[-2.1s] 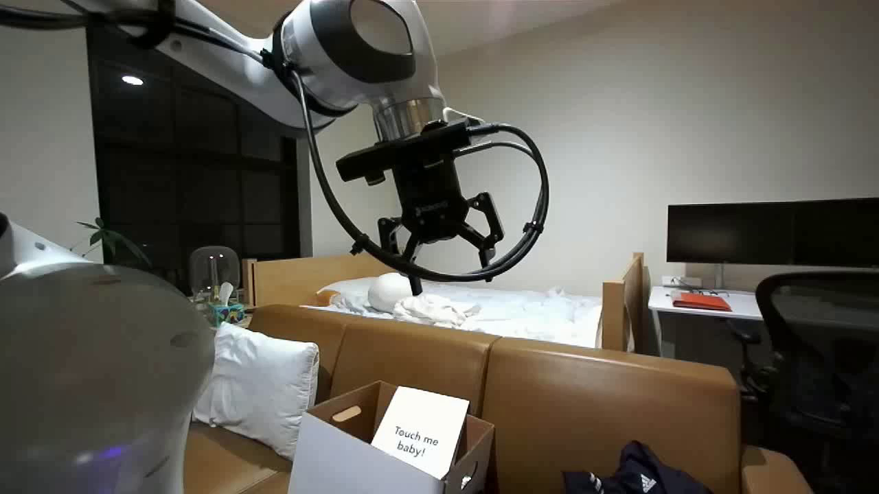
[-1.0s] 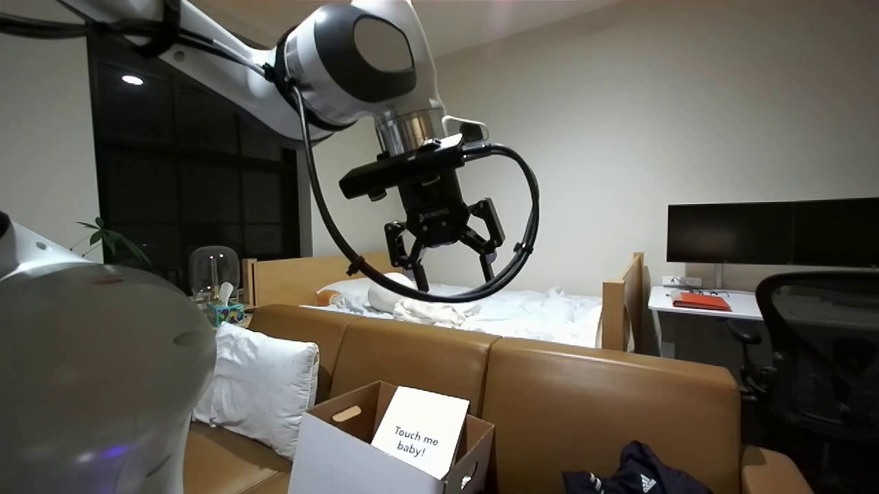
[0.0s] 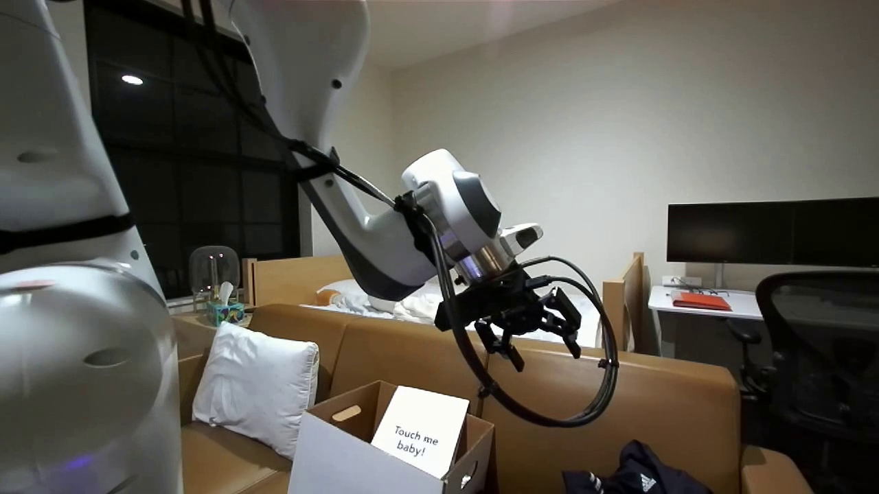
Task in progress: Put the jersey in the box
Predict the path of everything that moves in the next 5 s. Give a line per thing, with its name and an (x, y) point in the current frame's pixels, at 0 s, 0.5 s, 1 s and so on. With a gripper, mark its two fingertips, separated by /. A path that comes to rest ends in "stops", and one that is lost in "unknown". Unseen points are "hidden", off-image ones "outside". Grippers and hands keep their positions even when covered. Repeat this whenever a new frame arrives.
dark navy jersey with white stripes: (636, 480) (636, 480) (636, 480) (636, 480) (636, 480) (636, 480) (636, 480) (636, 480) (637, 480) (640, 469) (635, 437)
gripper: (575, 355)/(524, 368) (575, 347)/(525, 360) (595, 366)/(550, 383) (637, 374)/(594, 394) (656, 376)/(617, 398) (703, 472)/outside outside outside outside outside (636, 370)/(635, 370)

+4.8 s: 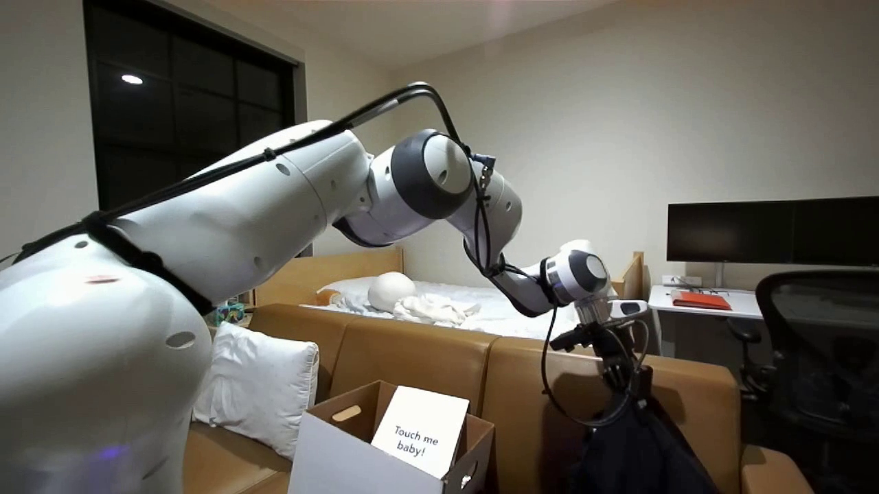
dark navy jersey with white stripes: (641, 456) (625, 409) (605, 349) (601, 323) (571, 290) (549, 276) (552, 270) (533, 257) (544, 237) (597, 245) (601, 234)
gripper: (645, 424)/(644, 424) (620, 298)/(620, 298) (614, 195)/(614, 196) (609, 191)/(609, 191) (574, 142)/(574, 142) (556, 117)/(556, 117) (552, 121)/(552, 121) (540, 96)/(540, 96) (563, 70)/(564, 69) (592, 68)/(593, 68) (523, 81)/(523, 80)

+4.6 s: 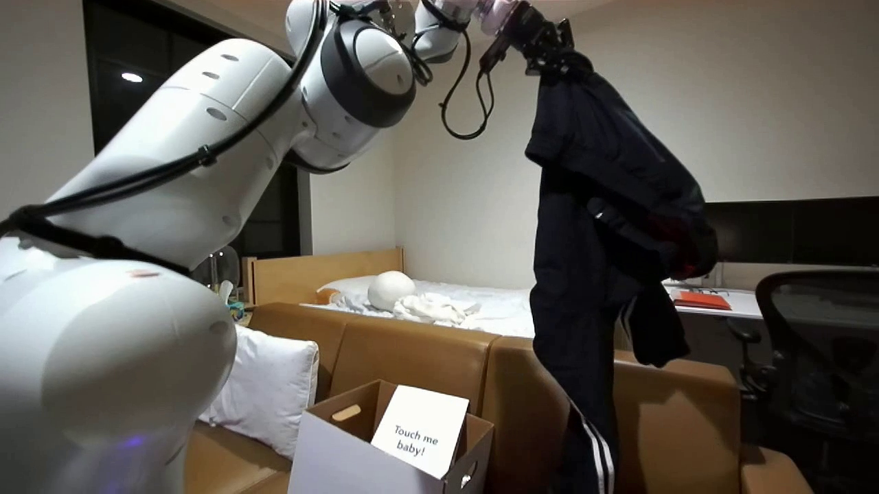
dark navy jersey with white stripes: (608, 247) (599, 231) (590, 216) (585, 198) (570, 185) (539, 180) (509, 211) (497, 241) (529, 265) (513, 277) (497, 295)
gripper: (577, 78)/(577, 77) (515, 79)/(516, 78) (539, 10)/(540, 9) outside outside outside outside (527, 16)/(528, 16) (544, 39)/(545, 39) (522, 47)/(522, 47) (524, 82)/(525, 82)

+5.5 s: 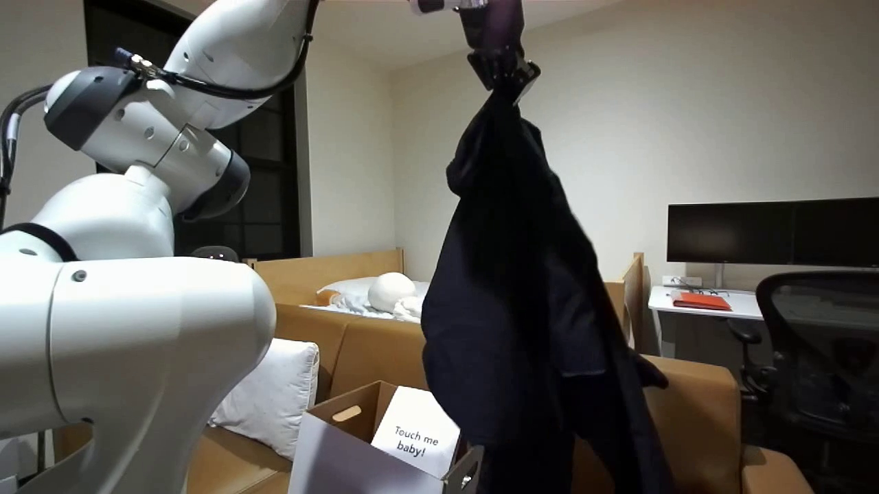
dark navy jersey with white stripes: (518, 321) (486, 324) (467, 324) (480, 326) (473, 321) (429, 299) (430, 261) (429, 218) (392, 174) (374, 146) (397, 152)
gripper: (511, 118)/(512, 119) (485, 158)/(486, 159) (481, 162)/(481, 163) (481, 162)/(481, 163) (476, 162)/(477, 163) (425, 123)/(425, 123) (432, 77)/(433, 77) outside outside outside outside

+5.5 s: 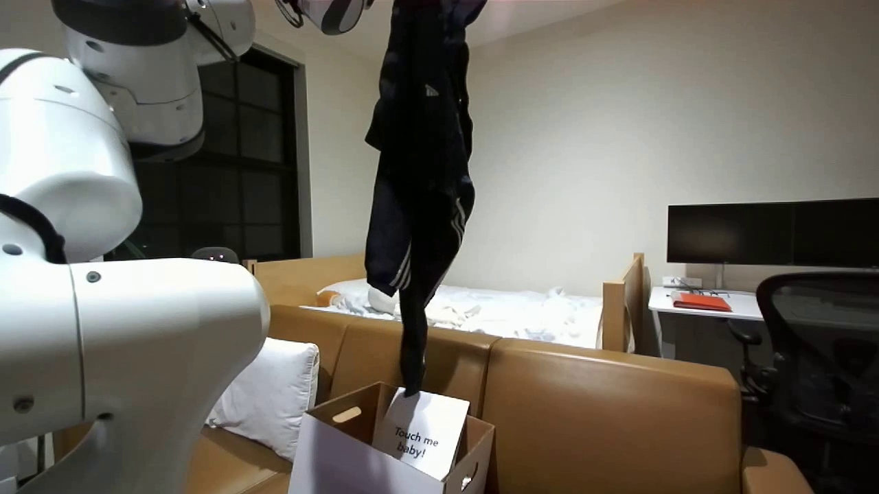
dark navy jersey with white stripes: (422, 158) (476, 215) (388, 278) (378, 287) (520, 306) (471, 315) (422, 323) (400, 332) (412, 342) (395, 354) (411, 373)
gripper: outside (437, 30)/(438, 30) (359, 99)/(360, 100) (415, 125)/(416, 125) (466, 136)/(466, 136) (371, 176)/(372, 176) (355, 183)/(356, 183) (420, 188)/(421, 189) (401, 214)/(402, 214) (392, 225)/(393, 225) (422, 259)/(423, 259)

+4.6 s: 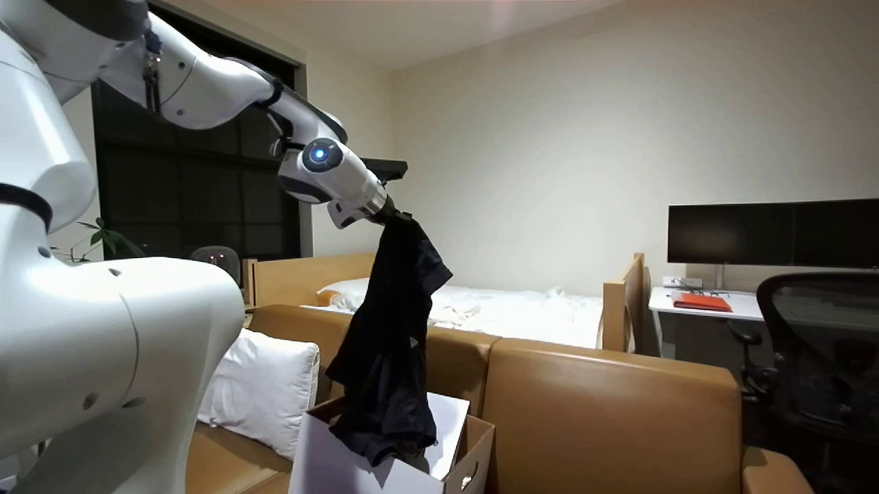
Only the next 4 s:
dark navy jersey with white stripes: (391, 357) (415, 377) (413, 399) (409, 412) (414, 426) stops
gripper: (401, 229)/(402, 229) (412, 273)/(412, 273) (416, 319)/(416, 319) (389, 345)/(390, 346) (412, 394)/(412, 394) (418, 450)/(418, 450) (400, 389)/(410, 393) (399, 332)/(425, 340) (418, 270)/(452, 273)

